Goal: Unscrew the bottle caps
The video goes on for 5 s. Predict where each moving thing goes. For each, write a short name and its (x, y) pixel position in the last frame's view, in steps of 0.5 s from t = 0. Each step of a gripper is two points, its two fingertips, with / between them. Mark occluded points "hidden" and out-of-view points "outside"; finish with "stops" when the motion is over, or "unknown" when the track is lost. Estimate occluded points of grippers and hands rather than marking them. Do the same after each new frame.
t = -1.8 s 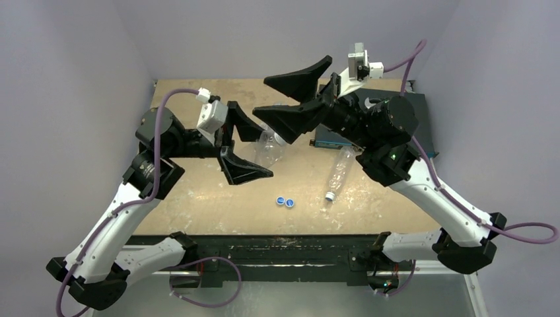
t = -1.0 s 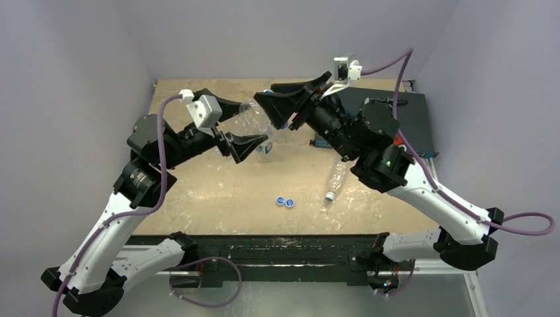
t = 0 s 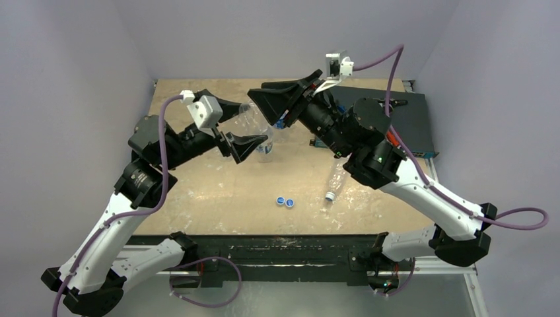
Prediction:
clear plastic bottle: (254, 118) (254, 120) (257, 125) (259, 145) (258, 136) (256, 120) (253, 118) (255, 122) (259, 134) (261, 149) (258, 136)
blue and white bottle cap: hidden hidden hidden (264, 125) (264, 116) (263, 106) hidden hidden hidden (271, 130) (264, 118)
robot's left gripper: (250, 107)/(267, 134) (250, 107)/(267, 134) (257, 113)/(269, 142) (275, 138)/(272, 169) (273, 135)/(274, 165) (255, 110)/(270, 136) (250, 106)/(268, 130) (250, 106)/(268, 130) (265, 119)/(273, 147) (275, 144)/(268, 176) (265, 125)/(271, 157)
robot's right gripper: (249, 90)/(262, 84) (249, 90)/(256, 86) (241, 101)/(245, 93) (235, 132)/(233, 120) (245, 132)/(250, 95) (252, 88)/(272, 74) (245, 89)/(254, 84) (246, 88)/(254, 84) (244, 101)/(249, 92) (253, 141)/(250, 127) (254, 108)/(267, 80)

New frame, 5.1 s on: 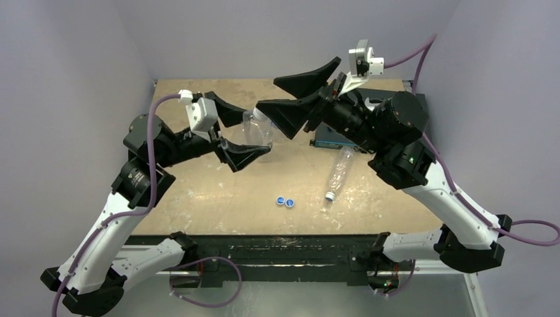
clear plastic bottle: (257, 129) (251, 116) (246, 108) (250, 115) (256, 141) (257, 160) (259, 136) (255, 120) (256, 128) (260, 141) (261, 150)
blue and white bottle cap: (261, 113) (258, 96) (254, 86) (257, 92) (265, 119) (267, 141) (266, 120) hidden hidden (271, 123) (271, 129)
robot's left gripper: (259, 115)/(270, 146) (248, 102)/(266, 128) (245, 100)/(265, 124) (244, 100)/(264, 123) (273, 134)/(270, 166) (274, 155)/(261, 188) (266, 123)/(272, 155) (253, 108)/(269, 134) (253, 108)/(269, 134) (269, 125)/(272, 156) (275, 146)/(265, 178)
robot's right gripper: (258, 101)/(274, 79) (247, 93)/(261, 84) (242, 86)/(251, 81) (240, 85)/(249, 80) (255, 124)/(257, 112) (261, 156)/(256, 141) (264, 112)/(277, 80) (245, 90)/(260, 81) (248, 90)/(257, 85) (251, 112)/(253, 101) (256, 146)/(252, 131)

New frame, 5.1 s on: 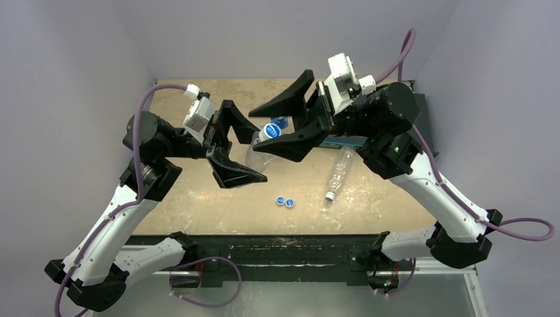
clear plastic bottle: (261, 151) (257, 131) (253, 114) (252, 113) (255, 120) (262, 145) (260, 148) (258, 127) (257, 120) (256, 117) (258, 128)
blue and white bottle cap: (271, 131) (265, 112) (261, 96) hidden hidden (273, 123) (273, 127) (268, 104) hidden hidden (267, 104)
robot's left gripper: (275, 142)/(268, 175) (256, 110)/(271, 137) (250, 104)/(268, 129) (249, 104)/(267, 130) (254, 110)/(269, 136) (272, 136)/(268, 168) (273, 145)/(264, 178) (262, 115)/(272, 145) (253, 104)/(269, 132) (253, 105)/(269, 133) (265, 119)/(271, 149)
robot's right gripper: (255, 143)/(251, 113) (250, 89)/(270, 71) (253, 83)/(265, 78) (252, 83)/(261, 80) (251, 90)/(259, 86) (258, 127)/(258, 113) (261, 146)/(254, 108) (255, 101)/(273, 79) (253, 89)/(268, 83) (256, 89)/(262, 86) (259, 103)/(263, 94)

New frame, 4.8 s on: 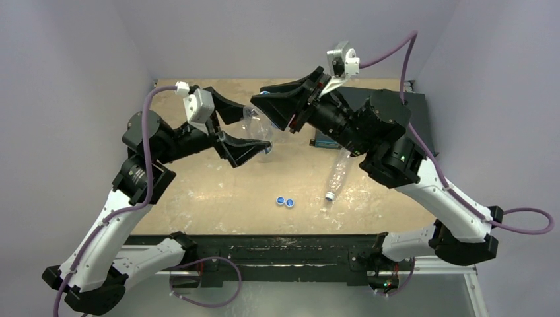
clear plastic bottle: (257, 122) (261, 143) (262, 150) (257, 122) (249, 107) (247, 105) (258, 134) (261, 152) (261, 134) (256, 114) (255, 113)
blue and white bottle cap: (265, 96) (272, 122) (274, 131) (269, 100) hidden hidden (271, 121) (273, 133) (275, 116) (265, 96) (263, 94)
robot's left gripper: (260, 113)/(271, 142) (273, 136)/(268, 169) (273, 140)/(268, 173) (256, 110)/(270, 138) (246, 98)/(265, 123) (243, 97)/(263, 121) (266, 123)/(272, 153) (273, 147)/(266, 179) (269, 129)/(273, 159) (249, 104)/(267, 127) (247, 102)/(266, 124)
robot's right gripper: (254, 94)/(260, 88) (264, 131)/(263, 119) (267, 145)/(260, 114) (261, 103)/(275, 76) (246, 82)/(262, 73) (243, 78)/(251, 74) (254, 111)/(256, 102) (263, 148)/(257, 125) (267, 127)/(273, 90) (252, 79)/(270, 69) (253, 78)/(270, 72)

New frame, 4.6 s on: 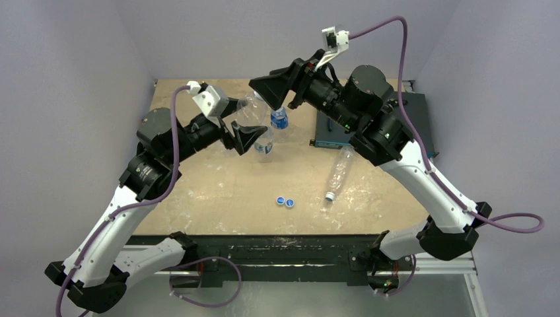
clear plastic bottle: (254, 109) (256, 114) (258, 119) (260, 128) (261, 140) (259, 120) (255, 114) (258, 122) (260, 129) (261, 140) (260, 154)
blue and white bottle cap: (261, 91) (264, 95) (267, 99) (270, 106) (272, 120) (270, 101) (264, 96) (268, 101) (271, 106) hidden hidden
robot's left gripper: (248, 103)/(266, 126) (247, 102)/(266, 124) (246, 102)/(266, 124) (265, 118)/(273, 147) (274, 137)/(269, 169) (263, 114)/(274, 142) (250, 101)/(268, 125) (247, 99)/(266, 123) (253, 105)/(268, 132) (272, 146)/(269, 176) (267, 149)/(264, 182)
robot's right gripper: (251, 80)/(270, 72) (253, 79)/(268, 74) (256, 79)/(263, 77) (262, 104)/(264, 95) (263, 129)/(261, 115) (268, 103)/(283, 72) (244, 84)/(269, 74) (252, 81)/(261, 78) (252, 88)/(259, 82) (273, 103)/(275, 91) (289, 126)/(295, 122)

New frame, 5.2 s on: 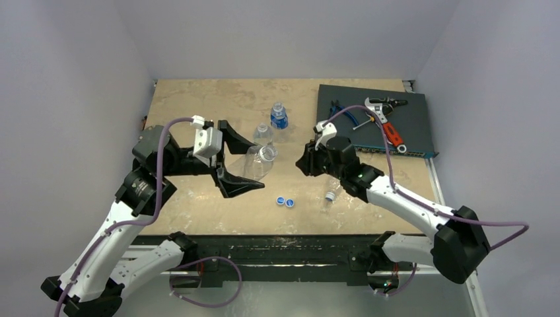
clear plastic bottle: (259, 161) (260, 160) (260, 159) (259, 155) (259, 150) (259, 147) (259, 146) (276, 156) (295, 153) hidden hidden
robot's left gripper: (264, 152)/(265, 182) (264, 151)/(266, 181) (263, 150)/(266, 180) (263, 148)/(266, 178) (260, 142)/(267, 169) (261, 143)/(268, 169) (260, 142)/(268, 166) (242, 129)/(261, 154) (238, 129)/(259, 151) stops
robot's right gripper: (297, 163)/(303, 161) (289, 184)/(296, 182) (290, 186)/(299, 184) (284, 164)/(302, 160) (292, 149)/(307, 126) (264, 148)/(275, 127) (258, 136)/(260, 131) (276, 137)/(283, 132) (292, 131)/(300, 129) stops

